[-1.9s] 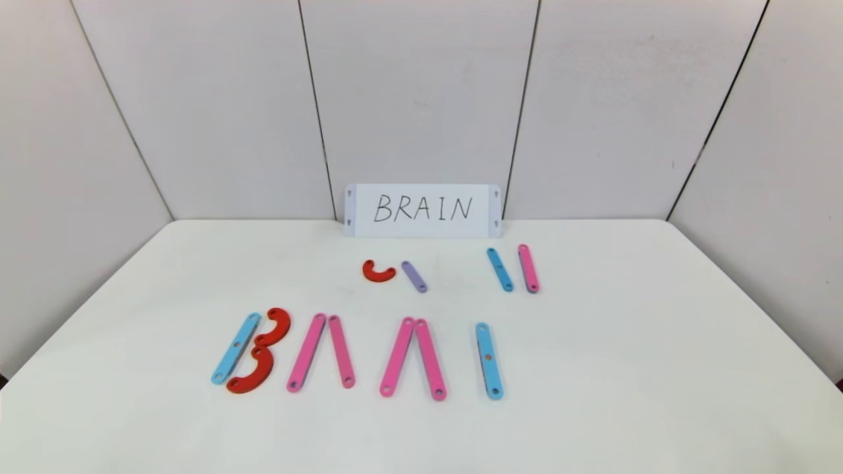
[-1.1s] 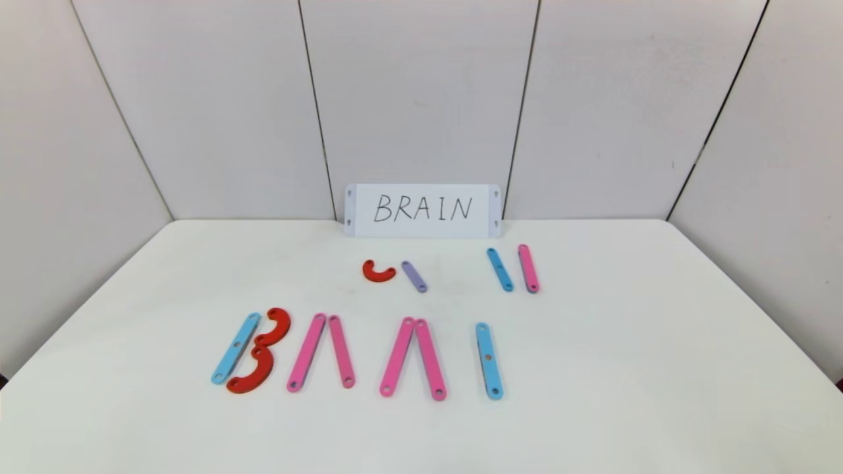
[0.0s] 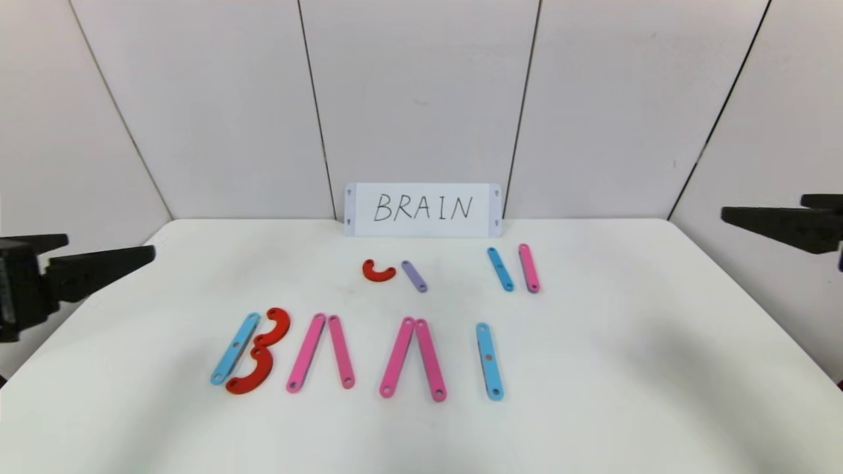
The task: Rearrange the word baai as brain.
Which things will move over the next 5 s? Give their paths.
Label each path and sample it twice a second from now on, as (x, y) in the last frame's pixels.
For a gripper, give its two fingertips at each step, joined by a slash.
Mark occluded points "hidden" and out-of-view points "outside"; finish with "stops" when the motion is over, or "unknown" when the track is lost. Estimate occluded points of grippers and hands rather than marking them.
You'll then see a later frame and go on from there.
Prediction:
long pink strip: (306, 353) (306, 353) (306, 353) (306, 353) (306, 353) (306, 353) (306, 353) (305, 353) (305, 353) (309, 321) (300, 273)
robot's left gripper: (71, 246)/(151, 254) (179, 288)/(243, 308) (234, 319)/(292, 347) (246, 339)/(302, 369) (267, 344)/(323, 368) (265, 345)/(321, 369) (272, 341)/(328, 360) (284, 345)/(325, 358) (300, 352)/(309, 354) (306, 327)/(314, 329) (300, 258)/(309, 258)
robot's right gripper: (733, 209)/(809, 203) (611, 222)/(670, 217) (569, 243)/(625, 235) (563, 251)/(616, 243) (562, 254)/(615, 247) (561, 258)/(614, 251) stops

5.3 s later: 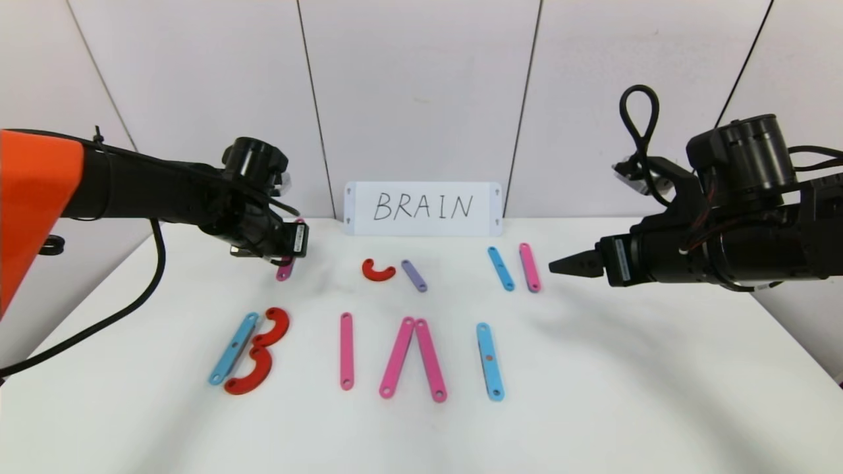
long pink strip: (291, 249) (282, 261) stops
slim pink strip: (346, 350) (346, 350) (346, 350) (346, 350) (346, 350) (346, 350) (346, 350) (346, 350) (341, 351) (338, 345) (368, 318)
robot's left gripper: (286, 251)/(294, 251) (277, 259)/(285, 258) (277, 263)/(285, 262) (263, 264)/(299, 262) (260, 261)/(312, 259) (284, 291)/(343, 296) (301, 336)/(364, 343) (306, 345)/(365, 350) (327, 350)/(346, 351) (332, 347)/(340, 348) (348, 290)/(356, 290)
robot's right gripper: (559, 264)/(612, 256) (558, 266)/(611, 258) (558, 268)/(611, 260) (558, 268)/(611, 260) (559, 266)/(612, 258) (566, 258)/(618, 252) (572, 253)/(624, 249) (573, 253)/(625, 249) (573, 255)/(625, 251) (573, 255)/(625, 250) (581, 249)/(633, 245)

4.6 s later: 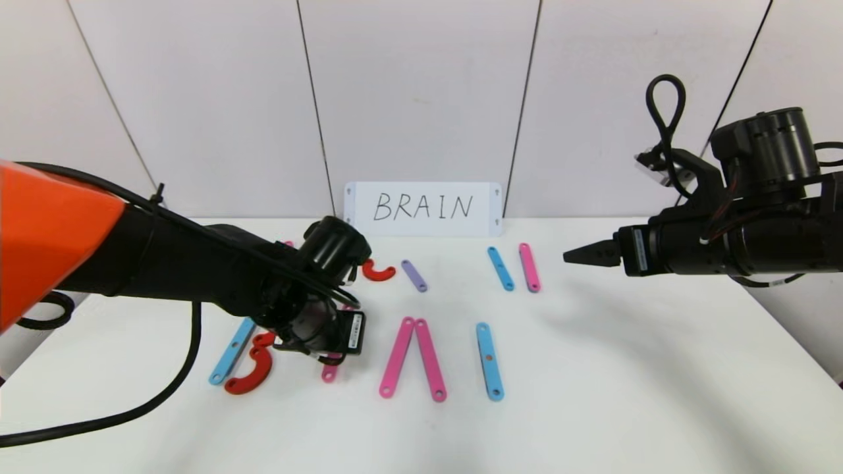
slim pink strip: (337, 344) (376, 312) (414, 280) (449, 256) (460, 269) (461, 277) stops
robot's left gripper: (332, 341)/(341, 342) (355, 277)/(363, 277) (402, 251)/(409, 251) (444, 257)/(451, 257) (457, 270)/(463, 271) (451, 272)/(471, 275) (432, 258)/(479, 264) (367, 246)/(415, 249) (295, 250)/(345, 248) (252, 253)/(304, 248) (246, 263)/(296, 257)
robot's right gripper: (574, 254)/(626, 250) (585, 247)/(637, 244) (615, 225)/(663, 229) (628, 220)/(676, 226) (627, 220)/(675, 227) stops

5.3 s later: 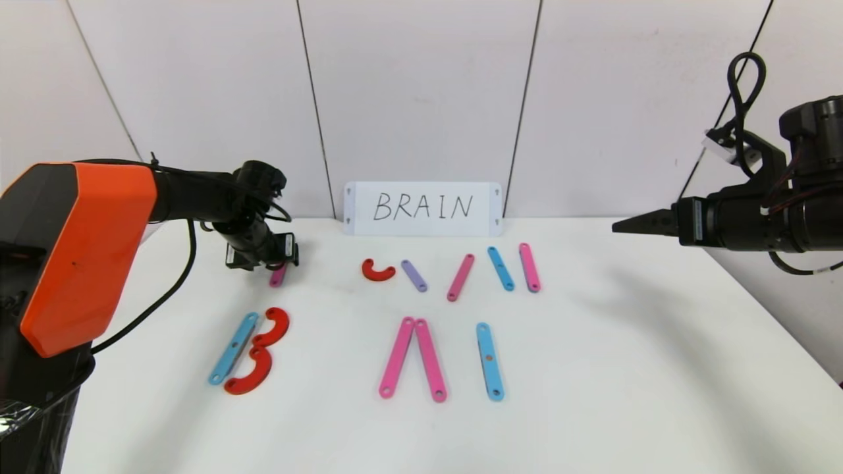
long pink strip: (282, 265) (286, 272) (289, 280) (293, 294) (298, 329) (304, 347) (308, 355) stops
robot's left gripper: (256, 267)/(292, 262) (273, 268)/(281, 267) (282, 266)/(291, 266) (288, 303)/(297, 303) (292, 340)/(301, 340) (300, 350)/(309, 351) (293, 353)/(323, 355) (290, 335)/(351, 341) (310, 288)/(363, 305) (320, 257)/(369, 265) (326, 256)/(373, 259)

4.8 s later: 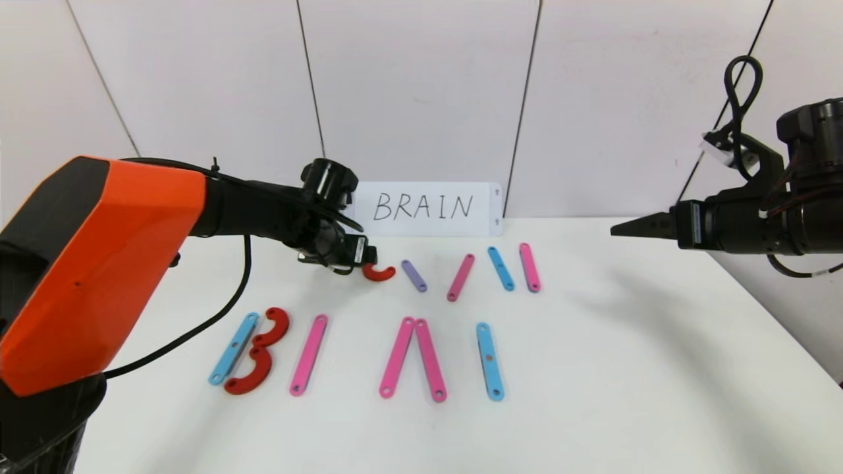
red curved piece: (378, 273) (371, 276) (365, 280) (360, 285) (361, 291) (361, 291) (362, 291) (359, 295) (354, 302) (349, 309) (348, 324)
robot's left gripper: (324, 255)/(372, 259) (328, 258)/(374, 261) (312, 264)/(359, 269) (295, 283)/(347, 291) (315, 278)/(367, 281) (331, 279)/(383, 277) (336, 285)/(387, 282) (353, 286)/(374, 285) (357, 293)/(365, 292) (351, 307)/(359, 307) (353, 321)/(362, 322)

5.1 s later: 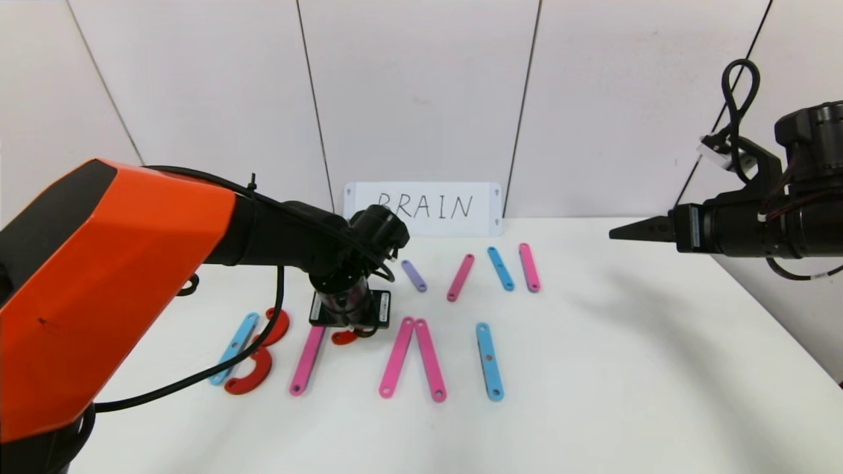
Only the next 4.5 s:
robot's left gripper: (352, 322)/(361, 323) (350, 323)/(358, 323) (351, 326)/(360, 326) (338, 324)/(373, 326) (333, 311)/(392, 313) (356, 278)/(410, 276) (375, 275)/(425, 273) (375, 278)/(423, 276) (390, 279)/(407, 279) (392, 280)/(399, 280)

